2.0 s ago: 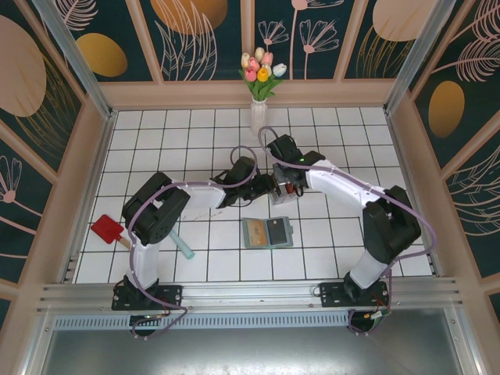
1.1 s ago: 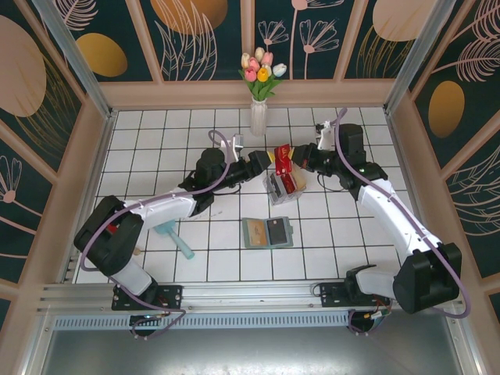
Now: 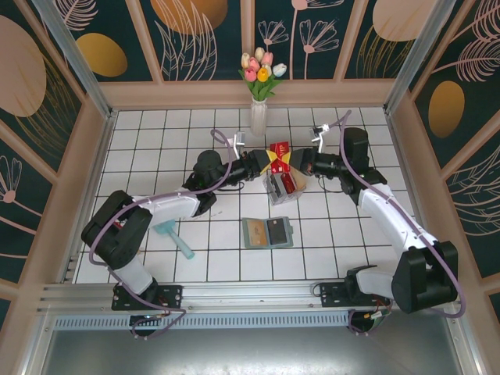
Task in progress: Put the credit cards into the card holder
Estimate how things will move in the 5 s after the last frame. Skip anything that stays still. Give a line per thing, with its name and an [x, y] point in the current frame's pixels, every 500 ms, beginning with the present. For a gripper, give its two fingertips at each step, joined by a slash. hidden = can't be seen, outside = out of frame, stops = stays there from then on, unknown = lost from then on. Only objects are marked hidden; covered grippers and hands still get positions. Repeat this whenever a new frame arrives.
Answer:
red credit card: [280, 157] [288, 208] [294, 220] [290, 220] [285, 217] [274, 219] [280, 210] [280, 209] [274, 218] [268, 226] [266, 231]
robot's left gripper: [274, 158]/[275, 155] [234, 201]/[246, 194] [235, 223]/[247, 218] [242, 226]/[246, 225] [244, 226]/[245, 225] [244, 226]/[244, 226] [244, 226]/[244, 225] [243, 226]/[244, 225] stops
robot's right gripper: [283, 158]/[284, 159] [290, 208]/[290, 208] [294, 220]/[294, 220] [291, 222]/[291, 222] [286, 218]/[286, 218] [276, 219]/[276, 219] [283, 216]/[283, 216] [274, 213]/[274, 213] [272, 230]/[273, 230] [270, 230]/[270, 230] [266, 231]/[266, 231]

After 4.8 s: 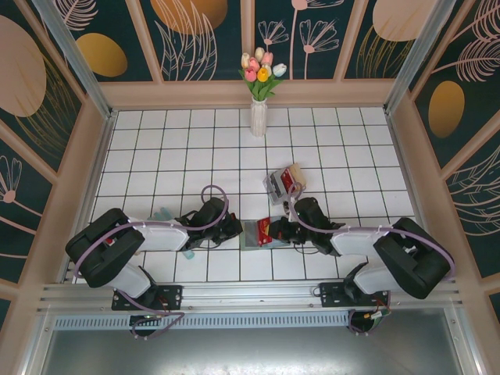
red credit card: [265, 231] [267, 231] [265, 231] [263, 231] [262, 231] [259, 232] [256, 232] [253, 233] [249, 232] stops
robot's left gripper: [241, 228]/[241, 228] [240, 228]/[241, 227] [241, 228]/[241, 228] [241, 228]/[241, 228] [241, 228]/[241, 228] [241, 228]/[241, 228] [241, 228]/[241, 228] [240, 228]/[241, 228] [234, 227]/[237, 225] [228, 212]/[239, 208] [236, 198]/[247, 192]
robot's right gripper: [267, 231]/[267, 231] [269, 229]/[269, 230] [267, 232]/[267, 232] [262, 231]/[264, 232] [265, 234]/[270, 236] [261, 235]/[263, 236] [265, 233]/[268, 234] [260, 236]/[262, 236] [266, 214]/[274, 215] [277, 180]/[288, 179] [273, 182]/[283, 179]

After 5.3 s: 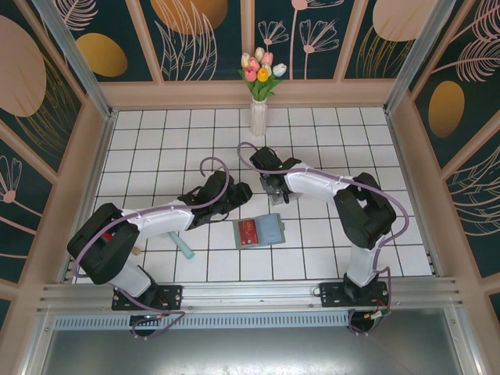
black credit card: hidden hidden hidden hidden hidden hidden hidden hidden hidden [282, 177] [285, 165]
robot's left gripper: [238, 197]/[248, 191] [238, 197]/[249, 191] [239, 198]/[250, 192] [239, 199]/[250, 193] [239, 199]/[250, 193] [239, 199]/[250, 193] [240, 200]/[251, 193] [240, 201]/[251, 194] [240, 201]/[251, 194] [240, 201]/[251, 194] [244, 190]/[254, 182]
robot's right gripper: [274, 184]/[284, 180] [276, 183]/[285, 179] [279, 182]/[285, 179] [280, 178]/[286, 176] [277, 182]/[285, 179] [281, 181]/[288, 178] [284, 178]/[286, 177] [284, 176]/[284, 176] [289, 174]/[289, 174] [285, 171]/[286, 171] [292, 161]/[292, 161]

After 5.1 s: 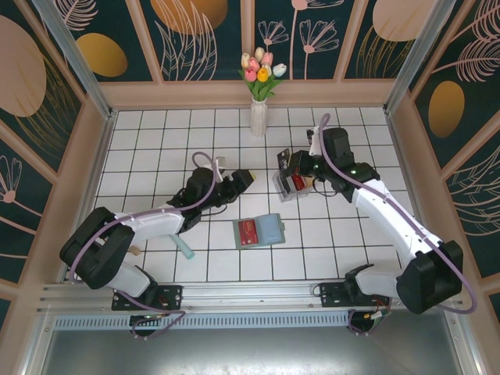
black credit card: [285, 162] [268, 167] [266, 171] [252, 220] [254, 227] [260, 228] [267, 227] stops
robot's left gripper: [246, 185]/[255, 177] [261, 172]/[262, 168] [260, 172]/[260, 172] [247, 219]/[247, 219] [247, 226]/[248, 226] [256, 227]/[256, 227] [260, 227]/[260, 227] [267, 227]/[269, 226] [258, 226]/[267, 222] [257, 226]/[266, 222] [258, 195]/[270, 189]
robot's right gripper: [291, 161]/[291, 161] [275, 163]/[276, 164] [277, 168]/[281, 170] [284, 213]/[291, 215] [281, 217]/[288, 219] [281, 223]/[285, 224] [281, 223]/[285, 224] [281, 223]/[284, 224] [282, 222]/[287, 224] [285, 213]/[291, 214] [309, 162]/[319, 165]

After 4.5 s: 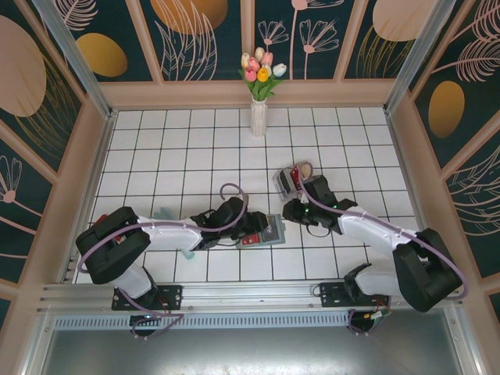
gold credit card: [306, 174] [306, 174] [307, 175] [308, 176] [308, 176] [308, 176] [308, 176] [308, 175] [305, 172] [292, 165] [278, 163]
robot's left gripper: [257, 225]/[266, 222] [258, 195]/[270, 189] [270, 185]/[282, 178] [273, 185]/[284, 178] [273, 187]/[283, 182] [273, 188]/[283, 182] [273, 188]/[283, 182] [273, 188]/[283, 182] [271, 188]/[281, 183] [265, 174]/[275, 167] [272, 161]/[274, 159]
robot's right gripper: [285, 212]/[291, 214] [309, 163]/[319, 165] [305, 167]/[318, 169] [304, 169]/[317, 169] [303, 171]/[317, 169] [307, 168]/[317, 166] [310, 166]/[315, 166] [312, 164]/[313, 164] [309, 156]/[309, 156] [294, 157]/[294, 157] [286, 157]/[287, 157]

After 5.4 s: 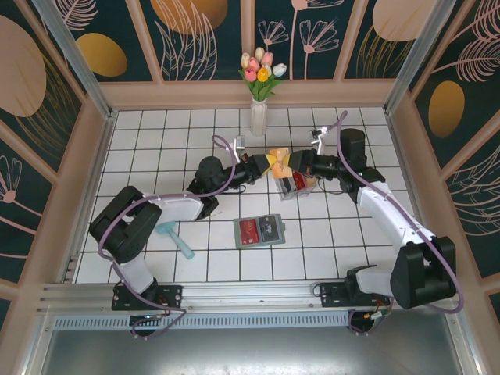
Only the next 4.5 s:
gold credit card: [280, 163] [282, 186] [285, 216] [283, 221] [278, 219] [266, 222] [265, 220] [265, 228] [264, 227] [259, 227]
robot's left gripper: [275, 160]/[275, 159] [247, 186]/[253, 180] [233, 221]/[244, 214] [233, 228]/[244, 222] [235, 227]/[245, 222] [232, 226]/[243, 220] [229, 227]/[241, 220] [235, 227]/[244, 223] stops
robot's right gripper: [283, 161]/[285, 162] [283, 187]/[283, 187] [285, 218]/[286, 218] [285, 219]/[285, 219] [280, 217]/[280, 217] [267, 219]/[267, 219] [266, 217]/[267, 217] [269, 225]/[269, 225] [266, 224]/[266, 224] [260, 224]/[260, 224]

